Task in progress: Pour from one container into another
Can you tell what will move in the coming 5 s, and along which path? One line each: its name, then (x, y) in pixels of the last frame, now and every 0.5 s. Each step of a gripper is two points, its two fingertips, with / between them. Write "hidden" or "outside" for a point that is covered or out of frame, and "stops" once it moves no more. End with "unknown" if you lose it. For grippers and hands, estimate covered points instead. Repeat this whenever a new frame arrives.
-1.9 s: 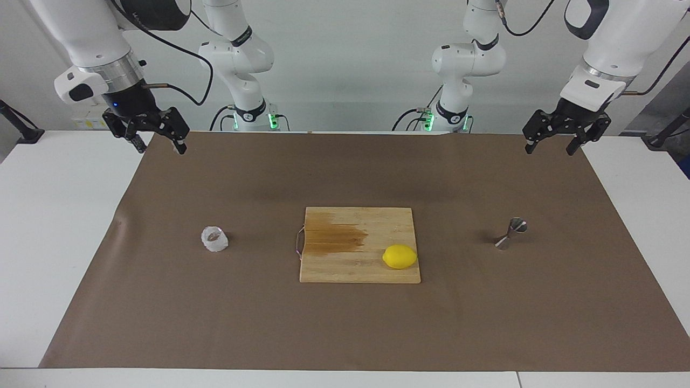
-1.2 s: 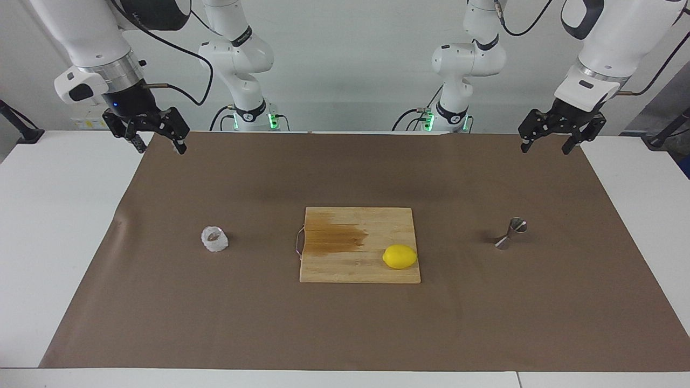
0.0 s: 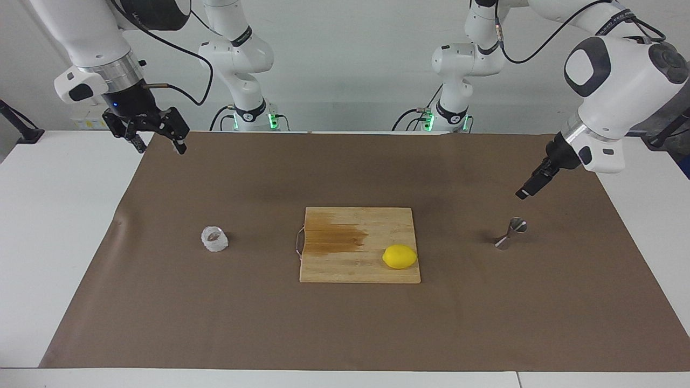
robot's left gripper: (522, 195)/(537, 176) (531, 204)/(528, 179) (549, 211)/(525, 185) (557, 210)/(526, 188) (543, 214)/(513, 195) (531, 220)/(501, 204) (537, 226)/(507, 212) (534, 231)/(504, 218) (533, 232)/(503, 219) (533, 233)/(504, 220) (529, 233)/(506, 224)

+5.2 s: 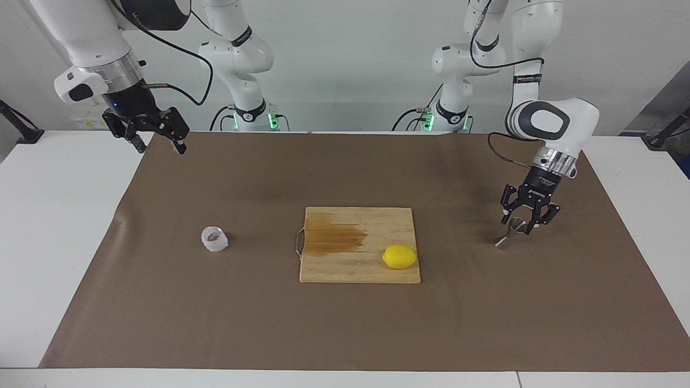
metal jigger: (511, 233) (511, 233) (511, 233) (511, 233) (511, 233) (511, 234) (510, 235) (504, 237) (469, 234) (412, 224) (370, 219)
robot's left gripper: (528, 233)/(507, 224) (528, 233)/(507, 224) (528, 233)/(506, 224) (528, 233)/(506, 224) (526, 233)/(508, 225) (525, 233)/(509, 226) (525, 233)/(509, 226) (523, 235)/(506, 227) (480, 234)/(464, 223) (422, 221)/(408, 208) (378, 216)/(365, 204)

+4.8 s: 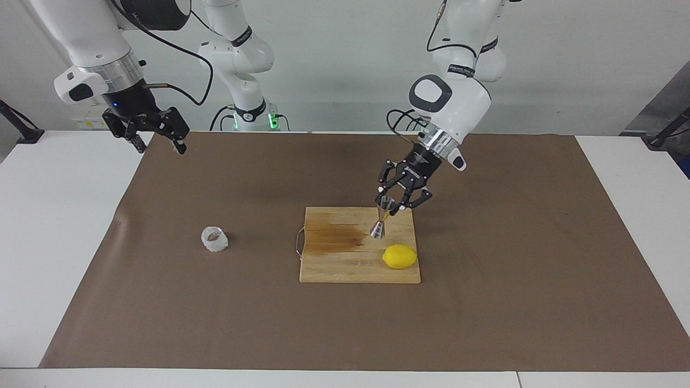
metal jigger: (382, 217) (358, 221) (339, 223) (334, 220) stops
robot's left gripper: (393, 215)/(379, 203) (361, 222)/(350, 210) (345, 222)/(335, 210) (340, 218)/(331, 207) (340, 218)/(331, 206) (343, 220)/(329, 202) (348, 221)/(329, 198) (365, 217)/(345, 193) (404, 217)/(391, 189) (431, 217)/(428, 192) (449, 212)/(466, 194)
robot's right gripper: (144, 150)/(182, 151) (144, 150)/(182, 151) (144, 150)/(182, 151) (144, 150)/(182, 151) (144, 150)/(182, 151) (144, 150)/(182, 151) (150, 145)/(187, 146) (151, 149)/(190, 137) (147, 190)/(174, 165) (172, 230)/(186, 203) (202, 253)/(211, 226)

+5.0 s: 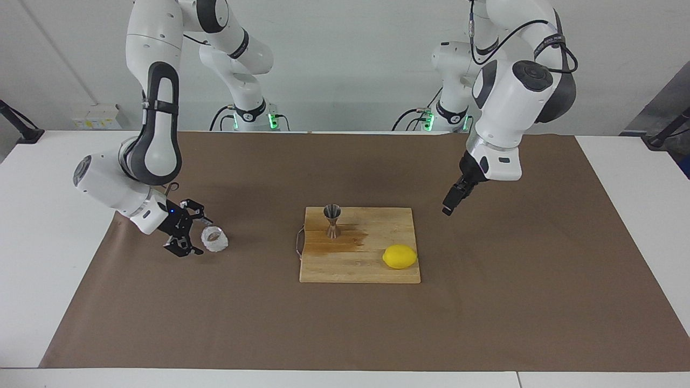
small clear glass cup: (215, 238) (215, 238) (216, 239) (236, 239) (295, 222) (309, 216) (311, 215) (313, 212) stops
robot's left gripper: (449, 212)/(465, 194) (484, 197)/(514, 190) (511, 174)/(544, 172) (520, 155)/(557, 154) stops
robot's right gripper: (201, 252)/(210, 225) (216, 255)/(222, 228) (220, 252)/(224, 237) (236, 253)/(240, 238) (297, 237)/(300, 221) (315, 227)/(316, 212) (313, 228)/(312, 214) (319, 224)/(317, 211) (317, 224)/(314, 212) stops

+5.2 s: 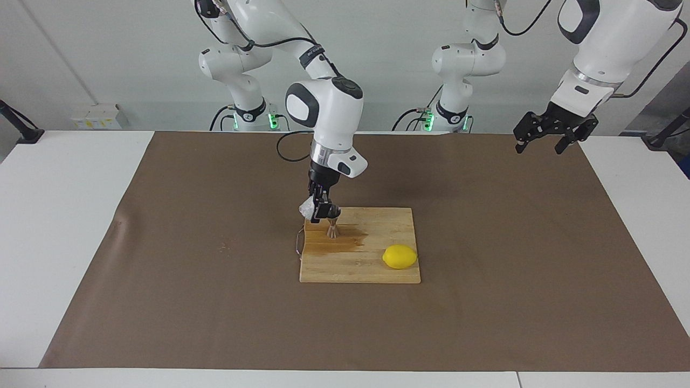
small clear glass cup: (310, 209) (313, 208) (319, 198) (282, 207) (231, 219) (220, 224) (217, 227) (215, 230) stops
robot's right gripper: (315, 223)/(312, 211) (315, 222)/(315, 210) (320, 212)/(321, 200) (281, 223)/(286, 208) (230, 233)/(235, 219) (216, 245)/(221, 232) (213, 249)/(221, 226) stops

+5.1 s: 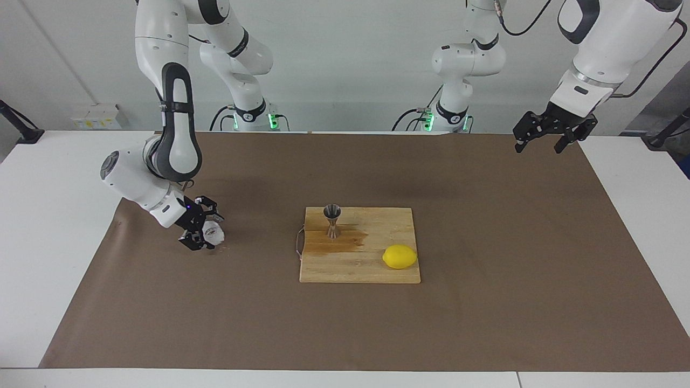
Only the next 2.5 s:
robot's right gripper: (213, 249)/(221, 224) (210, 238)/(220, 211) (206, 219)/(221, 192) (197, 204)/(224, 185) (200, 180)/(233, 176) (178, 140)/(214, 141)

